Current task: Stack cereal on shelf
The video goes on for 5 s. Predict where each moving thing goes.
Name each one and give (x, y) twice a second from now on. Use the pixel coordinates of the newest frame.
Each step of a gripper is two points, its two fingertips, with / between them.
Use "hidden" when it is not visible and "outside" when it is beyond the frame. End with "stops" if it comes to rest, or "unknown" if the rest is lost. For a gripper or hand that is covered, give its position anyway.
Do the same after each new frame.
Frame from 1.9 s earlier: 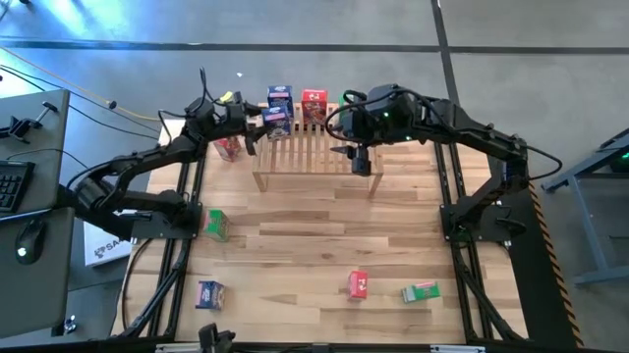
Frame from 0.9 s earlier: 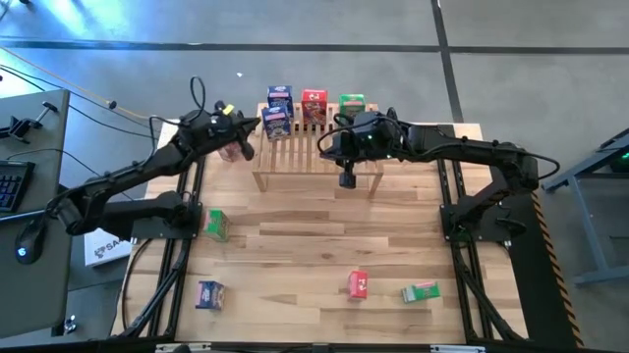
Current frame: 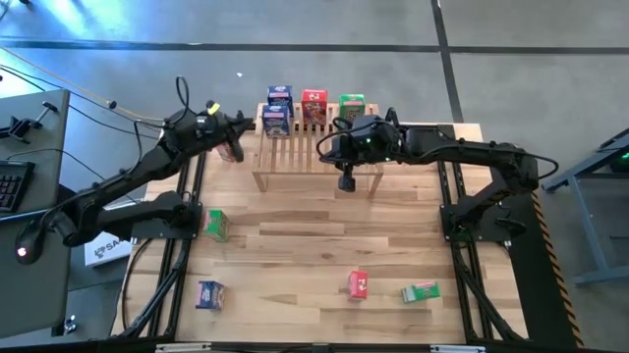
robot's left gripper: (254, 120)/(254, 120) (269, 135)/(269, 136) (272, 132)/(273, 132) (274, 133)/(275, 134) (281, 128)/(281, 129) (264, 126)/(265, 127) (268, 125)/(268, 125) (261, 127)/(262, 128) (225, 129)/(226, 130) (220, 133)/(230, 141) (213, 136)/(226, 145)
robot's right gripper: (320, 159)/(320, 159) (312, 169)/(312, 169) (312, 169)/(312, 169) (312, 169)/(312, 169) (312, 169)/(312, 169) (312, 170)/(312, 170) (312, 170)/(312, 170) (316, 173)/(316, 173) (318, 184)/(318, 184) (319, 193)/(319, 193) (319, 194)/(319, 194)

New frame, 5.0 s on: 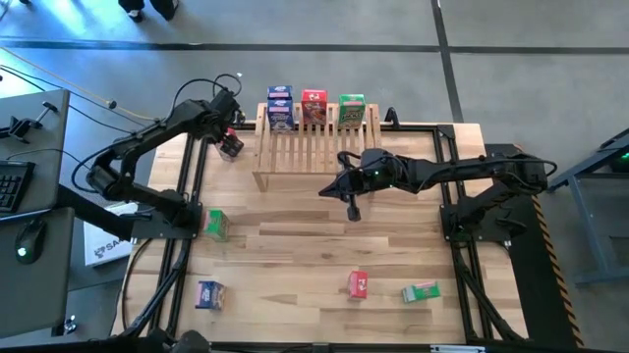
red cereal box: (227, 145) (227, 145) (223, 134) (237, 143) (251, 152) (287, 161) (301, 154) (302, 151) stops
robot's left gripper: (213, 136)/(226, 145) (215, 137)/(226, 145) (213, 130)/(220, 135) (202, 119)/(208, 126) (235, 144)/(237, 153) (278, 151)/(278, 161) (292, 146)/(292, 156) (293, 139)/(293, 151) (300, 132)/(301, 148) (290, 131)/(291, 148) (275, 146)/(277, 162)
robot's right gripper: (319, 194)/(319, 194) (319, 194)/(319, 194) (319, 194)/(319, 194) (319, 195)/(319, 195) (319, 195)/(319, 195) (326, 191)/(326, 191) (326, 191)/(326, 191) (326, 191)/(326, 191) (326, 187)/(326, 186) (323, 178)/(324, 161) (307, 151)/(309, 131)

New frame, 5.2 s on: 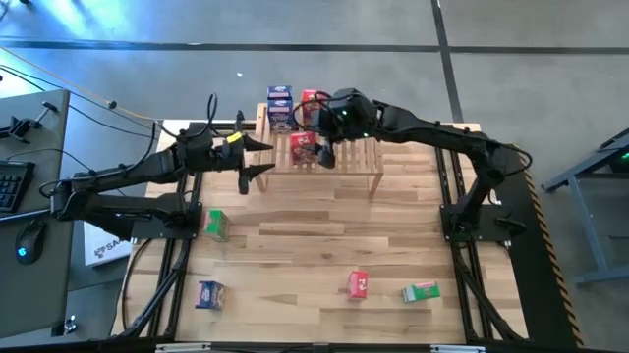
red cereal box: (303, 149) (303, 149) (307, 141) (314, 126) stops
robot's right gripper: (303, 147)/(305, 128) (305, 150)/(306, 135) (304, 147)/(304, 137) (318, 125)/(318, 115) (314, 126)/(314, 116) (312, 123)/(313, 108) (324, 120)/(326, 107) (312, 158)/(312, 157) (314, 148)/(314, 148) (315, 140)/(315, 140) (317, 135)/(317, 135)

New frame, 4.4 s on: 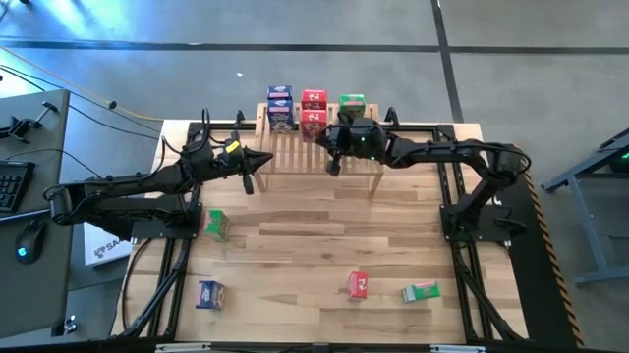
robot's right gripper: (316, 141)/(316, 141) (317, 135)/(317, 135) (310, 140)/(310, 140) (307, 133)/(307, 133) (308, 129)/(308, 129) (319, 163)/(319, 163) (347, 211)/(347, 211) (405, 270)/(409, 256) (423, 304)/(426, 284) stops

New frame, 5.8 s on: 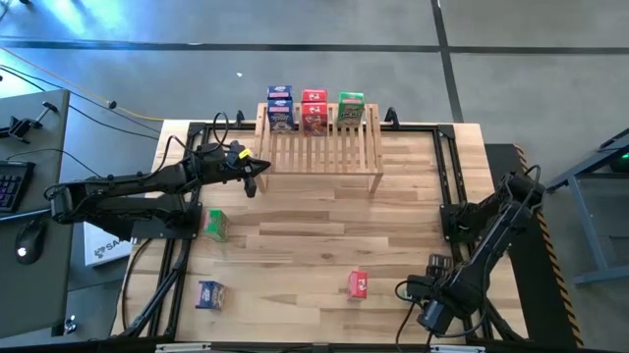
green cereal box: (419, 291) (391, 267) (367, 196) (358, 147) (356, 139) (353, 133) (354, 132) (353, 131) (351, 127) (351, 124) (353, 122)
robot's right gripper: (428, 302)/(429, 284) (409, 290)/(409, 277) (361, 202)/(361, 189) (366, 146)/(366, 135) (354, 139)/(354, 126) (346, 129)/(347, 112) (364, 133)/(364, 132) (354, 145)/(354, 145) (351, 138)/(351, 138) (346, 134)/(346, 134) (346, 134)/(346, 134)

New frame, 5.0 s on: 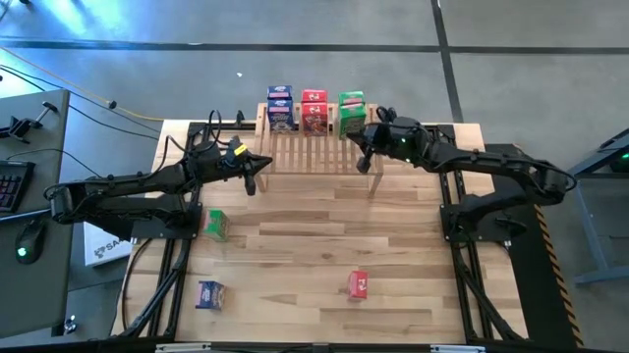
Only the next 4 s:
robot's left gripper: (272, 160)/(272, 160) (274, 164)/(274, 164) (273, 163)/(273, 163) (273, 163)/(273, 163) (273, 163)/(273, 163) (272, 165)/(272, 165) (271, 175)/(271, 175) (260, 190)/(261, 190) (227, 216)/(237, 221)
robot's right gripper: (346, 134)/(346, 134) (339, 136)/(339, 136) (338, 128)/(338, 128) (338, 126)/(338, 126) (338, 125)/(338, 125) (337, 132)/(337, 132) (329, 172)/(329, 172) (350, 176)/(350, 176) (349, 182)/(349, 182)

